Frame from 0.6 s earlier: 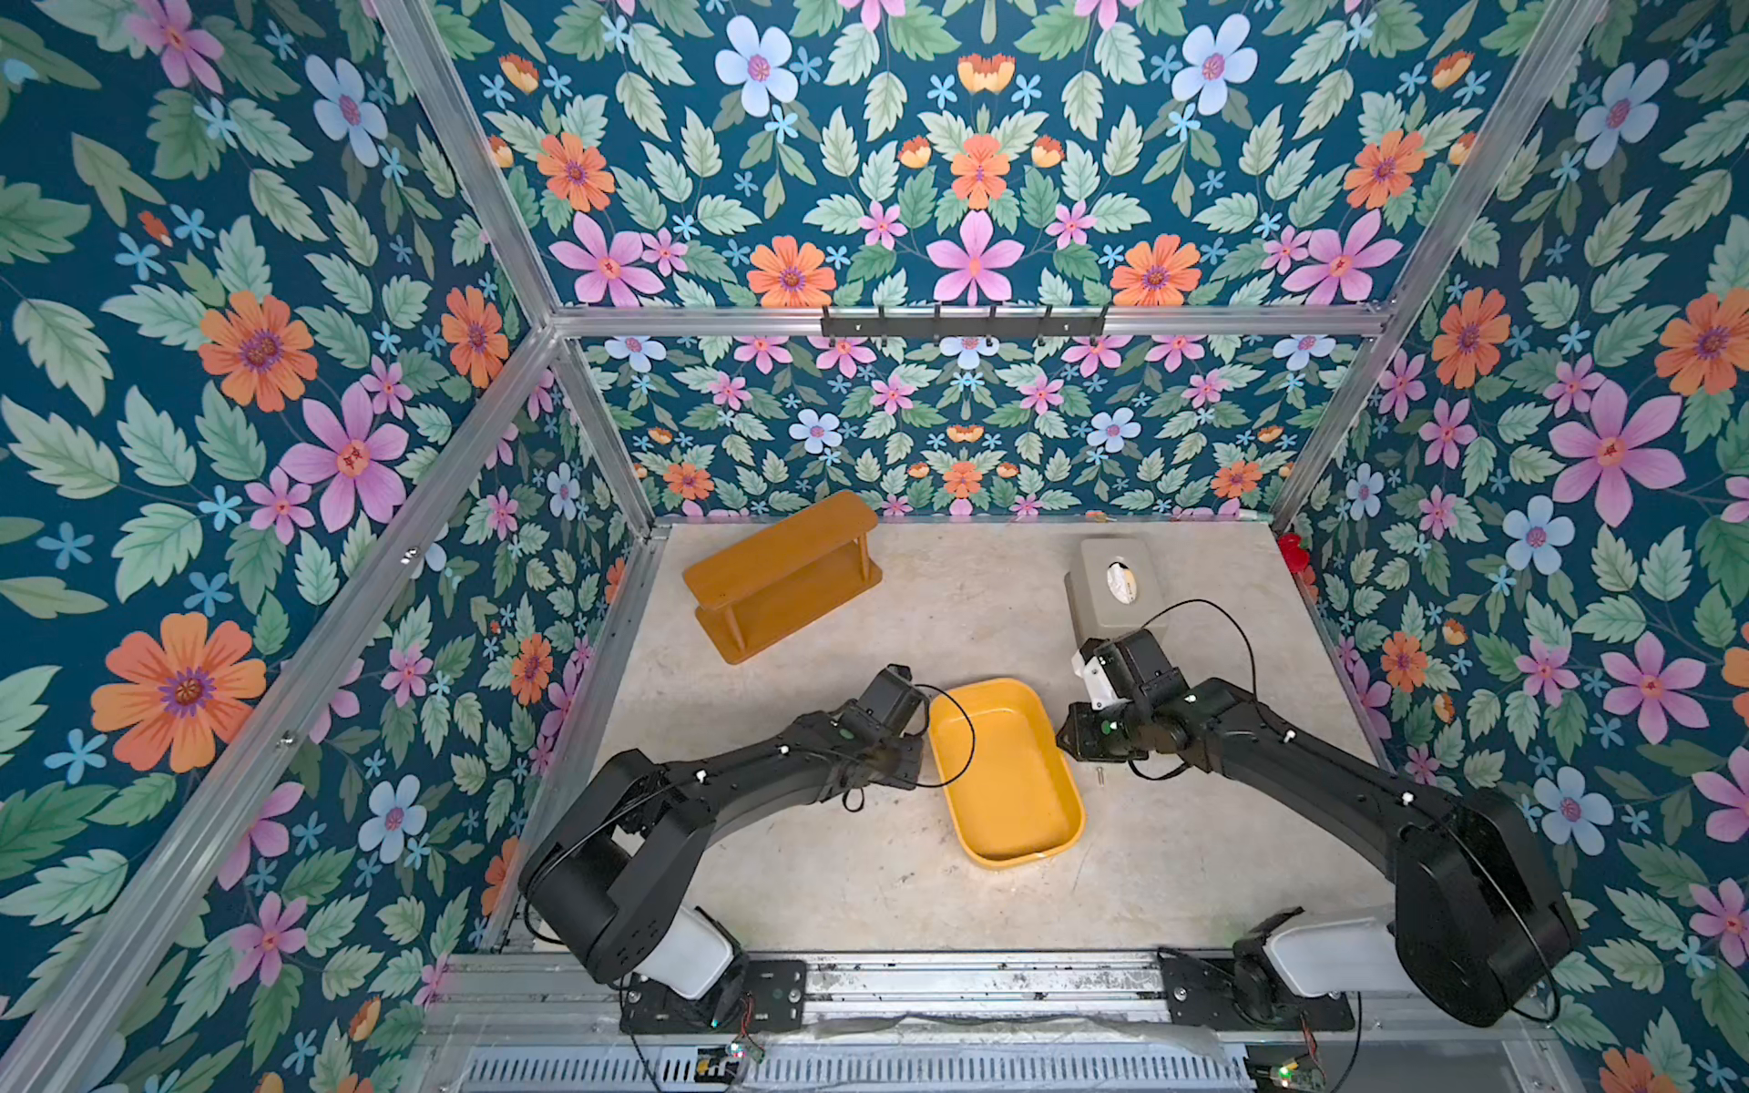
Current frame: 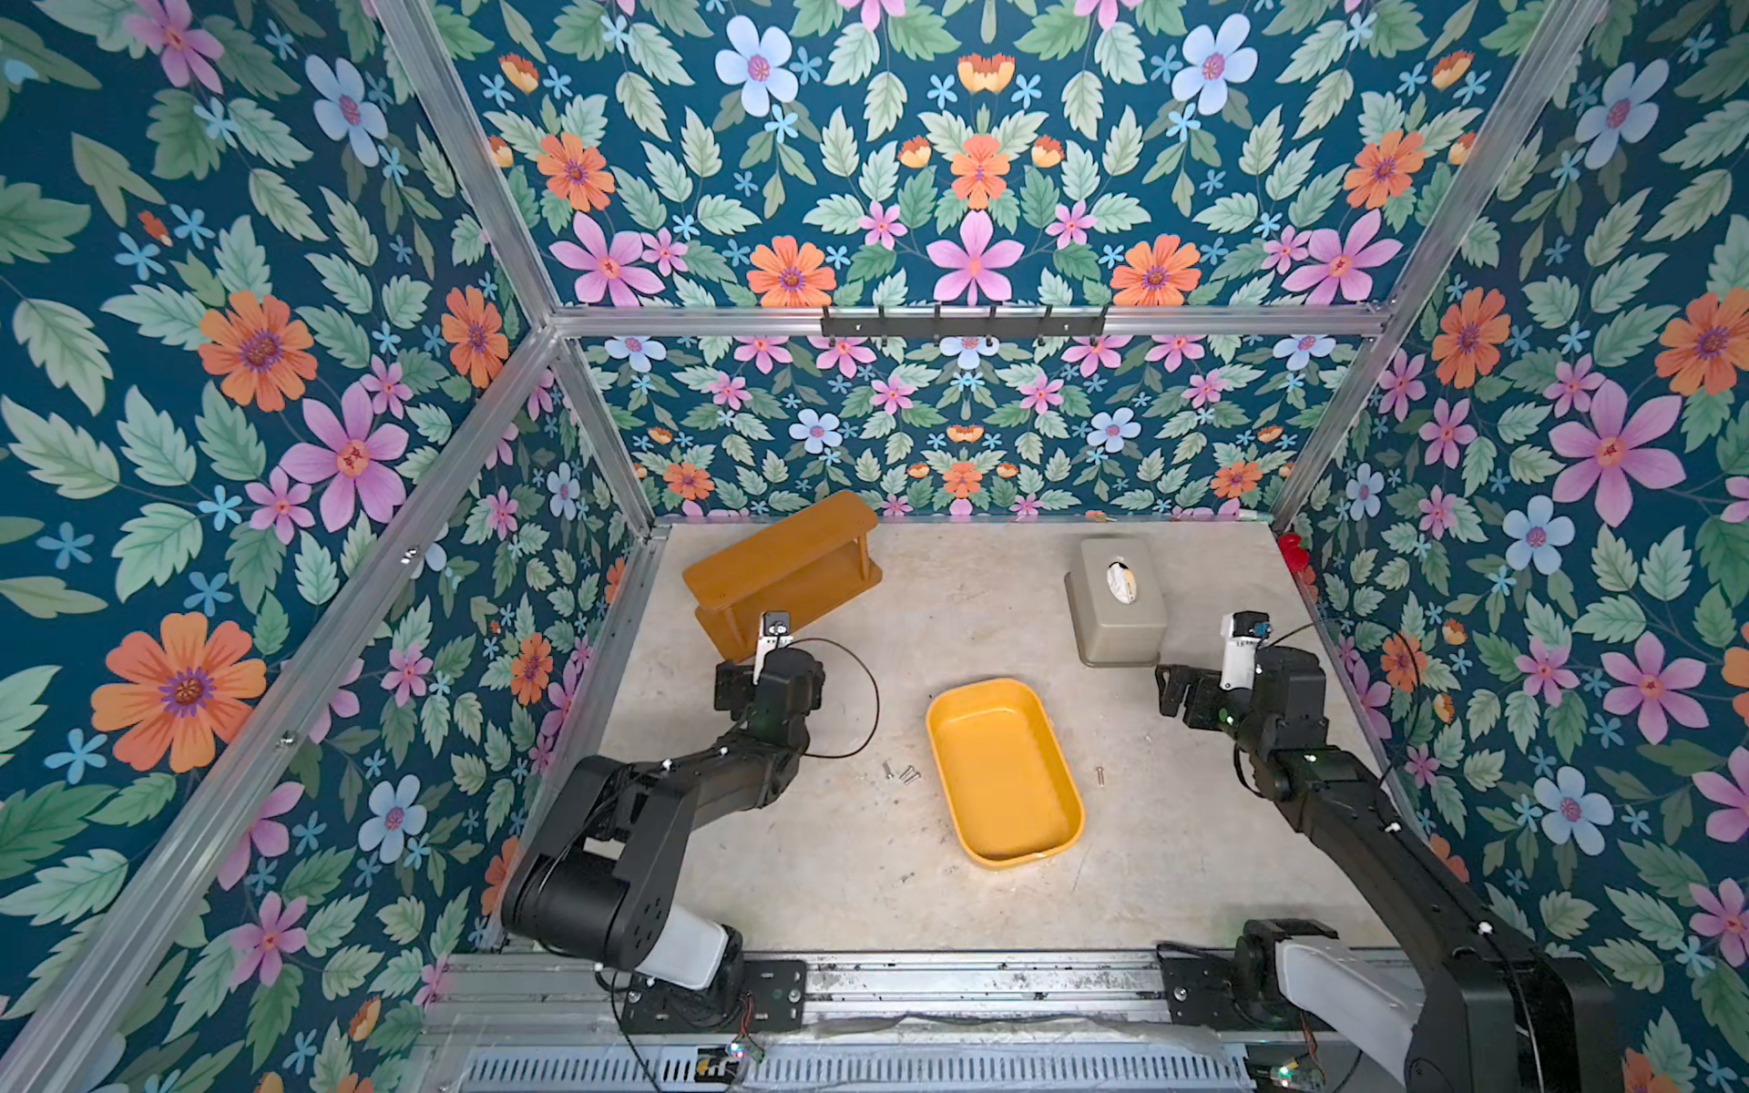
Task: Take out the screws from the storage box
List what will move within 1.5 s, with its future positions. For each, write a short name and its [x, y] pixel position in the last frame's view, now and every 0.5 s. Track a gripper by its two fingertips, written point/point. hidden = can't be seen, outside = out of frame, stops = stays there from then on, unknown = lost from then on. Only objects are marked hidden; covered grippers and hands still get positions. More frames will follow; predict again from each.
small metal screw: [907, 773] [913, 795] [894, 811] [883, 814]
left gripper: [727, 675]/[814, 675] [683, 678]/[773, 672] stops
right gripper: [1159, 678]/[1235, 675] [1178, 669]/[1263, 680] stops

